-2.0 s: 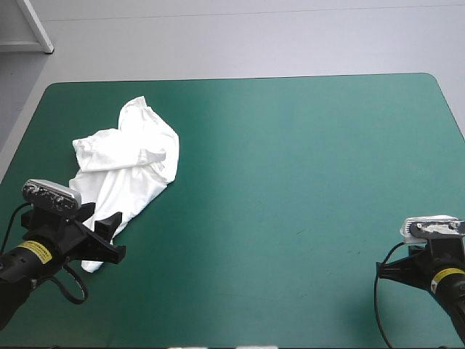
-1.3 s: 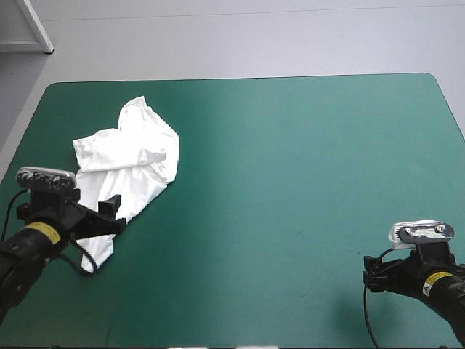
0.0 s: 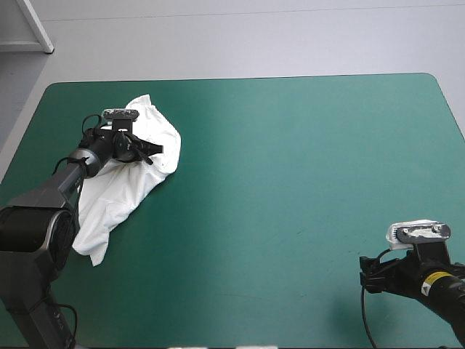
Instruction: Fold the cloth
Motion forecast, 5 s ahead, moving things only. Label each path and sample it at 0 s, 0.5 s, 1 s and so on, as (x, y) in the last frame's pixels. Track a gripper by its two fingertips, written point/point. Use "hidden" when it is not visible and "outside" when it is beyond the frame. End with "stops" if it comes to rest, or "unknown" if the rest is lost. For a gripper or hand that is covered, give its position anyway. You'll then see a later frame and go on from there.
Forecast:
white T-shirt: (125, 170) (221, 175) (278, 214) (278, 214) (278, 214) (278, 214) (278, 214) (278, 214) (278, 214) (275, 204) (262, 164)
left gripper: (129, 145)/(133, 145) (232, 157)/(234, 161) (290, 211)/(293, 216) (192, 189)/(206, 198) (165, 189)/(179, 198) (167, 198)/(177, 204) (170, 207)/(175, 211) (168, 208)/(173, 212) (166, 209)/(170, 213) (164, 210)/(168, 213) outside
right gripper: (362, 258)/(421, 253) (372, 236)/(433, 234) (376, 234)/(437, 233) (376, 236)/(436, 232) (371, 224)/(425, 219) (363, 204)/(409, 201) (356, 185)/(393, 183) (357, 180)/(382, 179) (358, 176)/(372, 176) (359, 172)/(364, 173) outside

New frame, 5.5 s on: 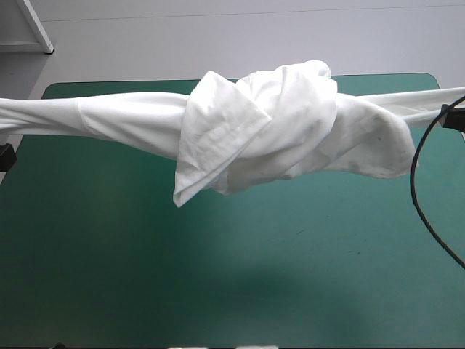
white T-shirt: (251, 127) (262, 202) (267, 209) (265, 206) (264, 205) (264, 205) (264, 205) (265, 206) (265, 205) (260, 182) (254, 160)
left gripper: outside (105, 155)/(109, 156) (140, 145)/(146, 147) (133, 151)/(150, 153) (144, 174)/(167, 179) (180, 209)/(198, 218) (200, 220)/(214, 228) (210, 228)/(213, 231) (203, 227)/(207, 230) (164, 193)/(168, 195) (125, 159)/(130, 161)
right gripper: outside (396, 137)/(401, 136) (371, 137)/(377, 136) (368, 122)/(393, 121) (374, 122)/(411, 121) (383, 139)/(421, 139) (380, 147)/(416, 147) (367, 143)/(396, 143) (355, 151)/(377, 152) (380, 122)/(396, 122) (404, 93)/(414, 93)

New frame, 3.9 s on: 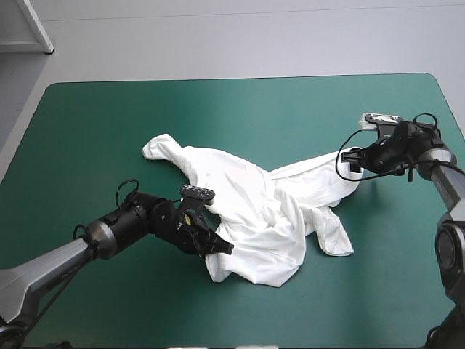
white T-shirt: (266, 207) (260, 185) (255, 162) (246, 140) (236, 143) (260, 159) (264, 165) (262, 168) stops
left gripper: (207, 230)/(211, 233) (168, 197)/(172, 199) (130, 163)/(134, 165) (83, 126)/(88, 127) outside (118, 96)/(122, 97) (127, 100)/(132, 101) (124, 98)/(136, 99) (123, 109)/(145, 112) (190, 193)/(206, 208) (246, 239)/(253, 258)
right gripper: (352, 154)/(375, 155) (377, 125)/(394, 125) (402, 96)/(412, 96) (425, 69)/(430, 68) outside (413, 55)/(418, 54) (384, 82)/(389, 82) (357, 94)/(373, 94) (362, 90)/(391, 91) (394, 80)/(429, 80) (395, 80)/(431, 80)

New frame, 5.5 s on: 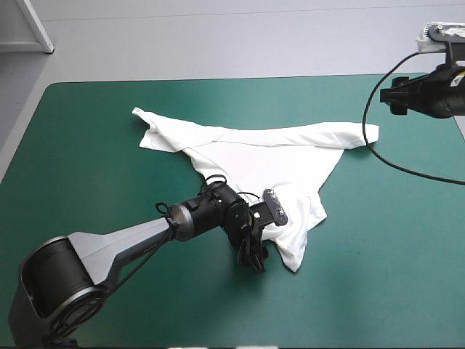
white T-shirt: (262, 169) (262, 169) (262, 169) (263, 169) (254, 152) (242, 131) (231, 116) (222, 141) (233, 157) (244, 173) (247, 178)
left gripper: (258, 237)/(265, 254) (263, 231)/(267, 238) (264, 234)/(267, 238) (265, 235)/(268, 239) outside outside outside (0, 37)/(4, 40) (68, 62)/(72, 65) (139, 89)/(144, 91) (147, 102)/(156, 105)
right gripper: (395, 81)/(429, 81) (370, 108)/(395, 109) (354, 128)/(373, 129) (355, 136)/(362, 137) outside outside outside (464, 29)/(464, 29) (422, 56)/(424, 56) (377, 84)/(381, 85) (372, 95)/(385, 96)

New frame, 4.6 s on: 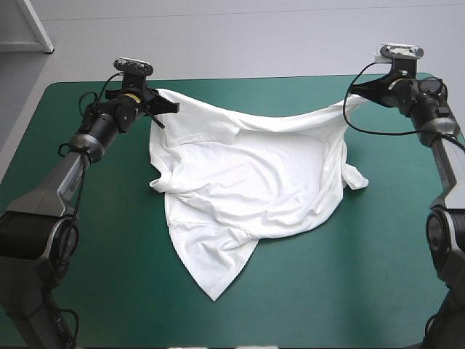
white T-shirt: (246, 176) (248, 178) (249, 181) (250, 182) (250, 182) (250, 182) (250, 182) (250, 182) (250, 180) (271, 128) (271, 113)
left gripper: (153, 94)/(157, 96) (145, 104)/(155, 107) (138, 114)/(154, 118) (146, 146)/(165, 154) (179, 254)/(198, 265) (214, 277)/(229, 289) (217, 273)/(221, 278) (216, 272)/(219, 276) (217, 260)/(221, 264) (150, 112)/(155, 115) (71, 28)/(77, 30)
right gripper: (368, 89)/(373, 90) (373, 96)/(387, 97) (377, 102)/(402, 103) (381, 118)/(413, 118) (374, 148)/(402, 150) (373, 146)/(401, 148) (373, 145)/(398, 147) (354, 171)/(374, 173) (353, 169)/(358, 170) (417, 82)/(421, 82) outside

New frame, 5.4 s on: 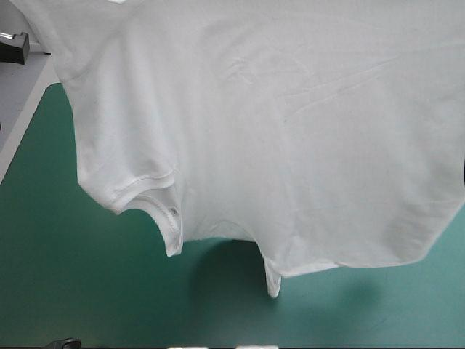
white T-shirt: (258, 121) (271, 146) (284, 171) (297, 194) (298, 198) (298, 198) (298, 198) (298, 198) (299, 198) (298, 198) (291, 176)
left gripper: (6, 0)/(12, 0) (69, 30)/(74, 31) (131, 60)/(136, 61) (190, 88)/(195, 90) (184, 84)/(201, 89) (180, 75)/(200, 81) (185, 104)/(202, 109) (197, 123)/(206, 127) (206, 127)/(209, 129) (204, 127)/(208, 129) (180, 83)/(184, 85)
right gripper: outside outside outside (371, 91)/(376, 91) (350, 87)/(374, 89) (345, 105)/(372, 105) (290, 186)/(311, 177) (245, 251)/(261, 235) (225, 279)/(236, 261) (219, 279)/(226, 269) (248, 230)/(252, 227)

